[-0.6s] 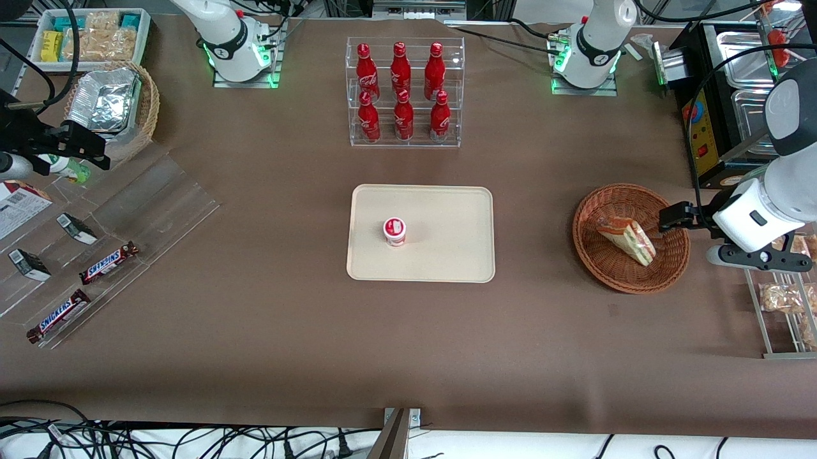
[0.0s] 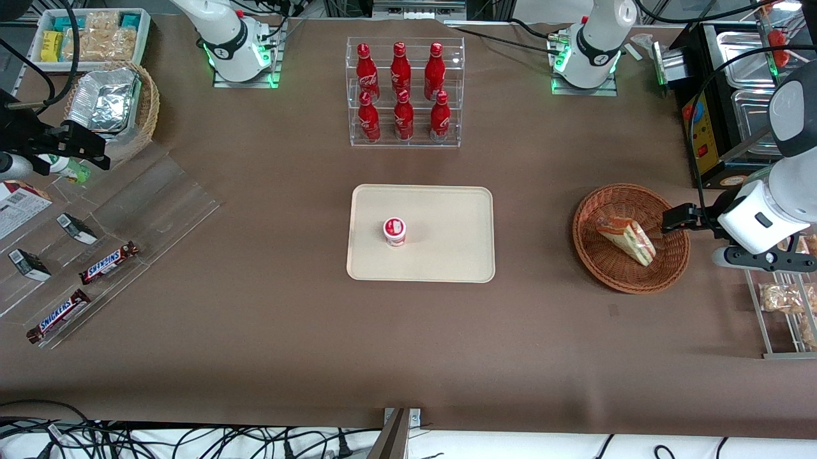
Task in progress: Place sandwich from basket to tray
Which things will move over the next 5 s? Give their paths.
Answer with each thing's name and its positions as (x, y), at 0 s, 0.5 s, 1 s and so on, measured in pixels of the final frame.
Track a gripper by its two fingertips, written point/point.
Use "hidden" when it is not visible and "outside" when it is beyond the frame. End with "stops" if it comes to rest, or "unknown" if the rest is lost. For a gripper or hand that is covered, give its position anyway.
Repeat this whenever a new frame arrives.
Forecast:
wrapped triangular sandwich: (628, 240) (628, 240) (628, 240) (628, 240) (628, 240) (628, 240) (629, 241) (631, 245) (615, 240) (570, 235) (524, 230)
gripper: (665, 229)/(714, 233) (656, 236)/(697, 221) (633, 233)/(663, 210) (626, 238)/(647, 211) (623, 237)/(644, 210) (617, 240)/(636, 213) (617, 240)/(635, 215) (623, 239)/(631, 227) (610, 232)/(620, 220) (570, 217)/(584, 207) (502, 202)/(518, 195)

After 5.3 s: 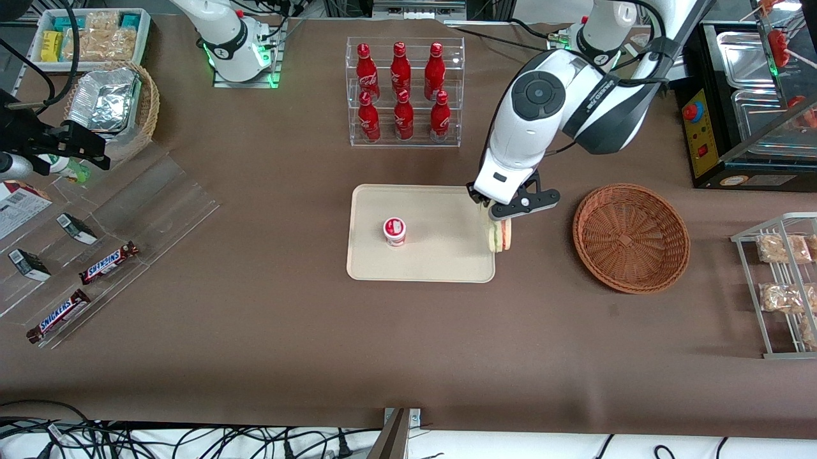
wrapped triangular sandwich: (500, 227) (476, 231) (464, 233) (461, 235) (460, 235) (457, 232) stops
gripper: (484, 204)/(501, 200) (465, 212)/(481, 210) (455, 215)/(470, 213) (453, 220)/(468, 218) (451, 219)/(466, 217) (447, 216)/(462, 214) (439, 219)/(471, 214) (438, 224)/(472, 214) (452, 221)/(490, 206) (539, 221)/(586, 210) (657, 217)/(709, 216)

